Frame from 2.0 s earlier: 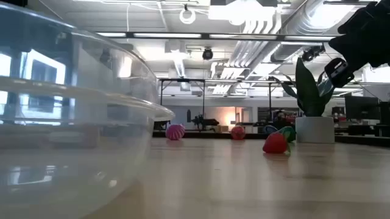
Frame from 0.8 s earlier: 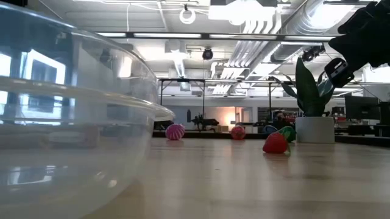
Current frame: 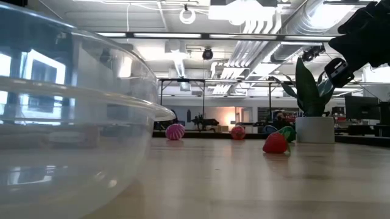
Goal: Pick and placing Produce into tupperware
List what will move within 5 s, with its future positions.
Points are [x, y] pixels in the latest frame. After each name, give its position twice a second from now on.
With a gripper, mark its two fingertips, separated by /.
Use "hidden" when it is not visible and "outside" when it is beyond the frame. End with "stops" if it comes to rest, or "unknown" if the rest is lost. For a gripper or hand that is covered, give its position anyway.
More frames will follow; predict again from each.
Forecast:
clear plastic container: [61, 116] [61, 116] [61, 116] [61, 116] [61, 116] [61, 116] [61, 116] [61, 116] [73, 124] [103, 128] [147, 130]
robot's left gripper: [58, 30]/[58, 30] [58, 30]/[58, 30] [59, 23]/[59, 23] [76, 7]/[76, 7] outside outside outside [54, 120]/[53, 120] [131, 149]/[131, 149] [189, 136]/[189, 136] [214, 132]/[214, 132]
robot's right gripper: [328, 56]/[328, 56] [327, 56]/[327, 56] [306, 37]/[306, 37] [312, 16]/[312, 16] [318, 5]/[318, 5] [317, 10]/[317, 10] [314, 21]/[314, 21] [312, 29]/[312, 29] [312, 31]/[312, 31] stops

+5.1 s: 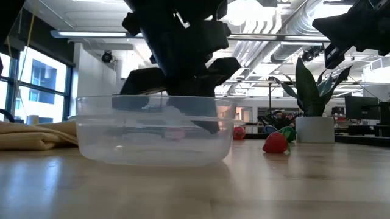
clear plastic container: [156, 130] [167, 131] stops
robot's left gripper: [219, 130]/[218, 130] [226, 119]/[226, 119] [210, 118]/[210, 118] [167, 83]/[167, 83] [114, 20]/[114, 20] outside outside outside outside outside outside
robot's right gripper: [311, 33]/[311, 33] [311, 35]/[311, 35] [311, 35]/[311, 35] [311, 35]/[311, 35] [310, 39]/[310, 39] [309, 45]/[309, 45] [329, 10]/[329, 10] [332, 10]/[332, 10] [328, 15]/[328, 15] [329, 15]/[329, 15] [337, 10]/[337, 10]

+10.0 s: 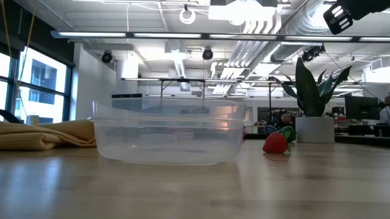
round red tomato: hidden hidden hidden hidden hidden hidden [22, 88] [123, 40] [156, 125] [138, 126] [135, 127]
robot's left gripper: outside outside outside outside outside outside [32, 91]/outside [145, 27]/[121, 16] [171, 86]/[154, 83] [177, 99]/[161, 97] [159, 82]/[148, 82]

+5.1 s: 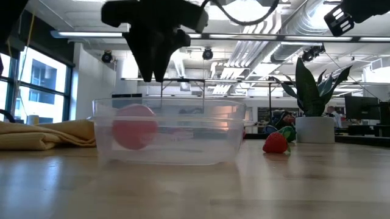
round red tomato: [135, 127] [140, 127] [144, 127] stops
robot's left gripper: [158, 81]/[148, 81] [156, 82]/[150, 81] [138, 111]/[131, 111] [133, 127]/[126, 127] [133, 130]/[126, 131] [130, 141]/[124, 142] [131, 142]/[124, 143] [131, 142]/[124, 143] [129, 142]/[125, 143] [129, 142]/[127, 142] [156, 106]/[153, 104]

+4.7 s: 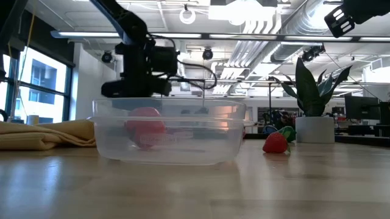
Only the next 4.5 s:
clear plastic container: [169, 131] [169, 131] [169, 131] [169, 131] [166, 131] [162, 130] [156, 130] [150, 130] stops
round red tomato: [145, 127] [145, 127] [145, 127] [145, 127] [142, 127] [139, 127] [133, 127] [126, 127] stops
small purple grape: hidden [172, 72] [203, 29] [197, 123] [192, 130] [188, 136] [183, 141] [180, 142] stops
robot's left gripper: [140, 133]/[137, 133] [174, 76]/[170, 74] [208, 36]/[201, 36] [203, 119]/[195, 121] [197, 145]/[188, 147] [190, 146]/[182, 148] [195, 145]/[174, 149] [211, 83]/[189, 81] [196, 29]/[184, 26] [179, 51]/[180, 50]

